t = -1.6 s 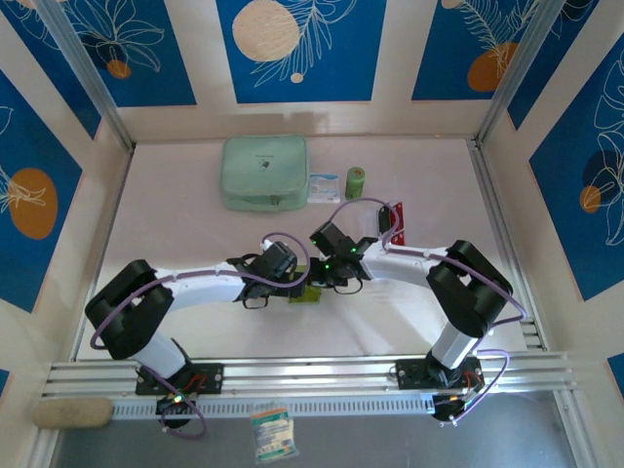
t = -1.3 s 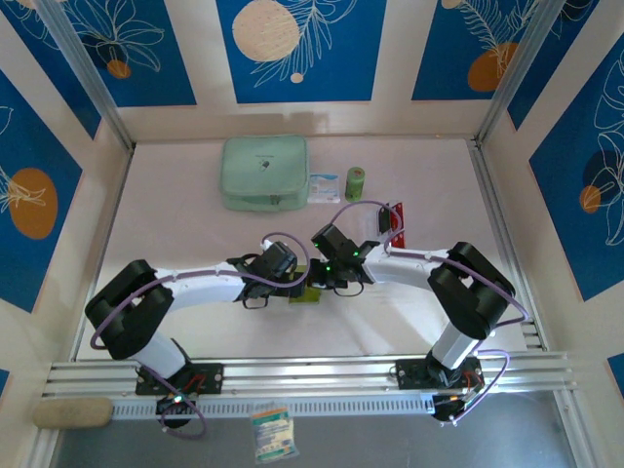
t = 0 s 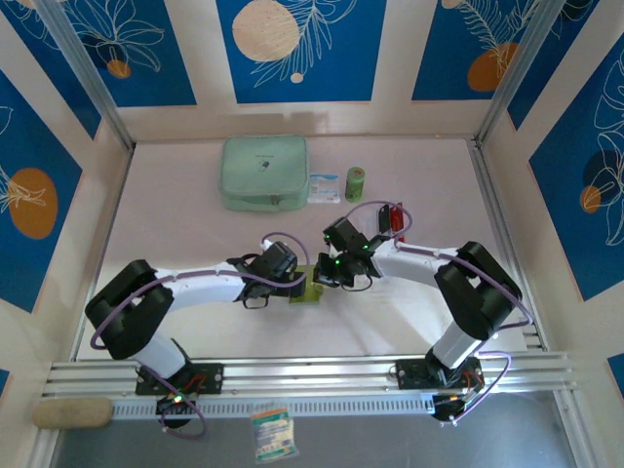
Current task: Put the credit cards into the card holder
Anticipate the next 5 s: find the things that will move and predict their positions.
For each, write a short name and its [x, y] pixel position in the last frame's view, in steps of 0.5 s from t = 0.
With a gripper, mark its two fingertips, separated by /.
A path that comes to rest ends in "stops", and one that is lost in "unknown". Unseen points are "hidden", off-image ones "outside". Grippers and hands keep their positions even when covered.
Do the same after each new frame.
robot's left gripper: [264, 280]/[297, 283] [265, 281]/[297, 284] [265, 281]/[297, 284] [265, 281]/[297, 284] [265, 281]/[297, 284] [266, 280]/[298, 283] [263, 244]/[297, 244] [200, 202]/[238, 199] [176, 220]/[212, 221] [180, 224]/[215, 225] [183, 217]/[217, 219]
robot's right gripper: [317, 280]/[317, 280] [320, 278]/[320, 278] [315, 278]/[315, 279] [313, 279]/[313, 280] [312, 280]/[313, 280] [312, 272]/[326, 275] [351, 222]/[378, 237] [432, 195]/[461, 218] [438, 212]/[470, 227] [421, 221]/[453, 231] [405, 220]/[437, 224]

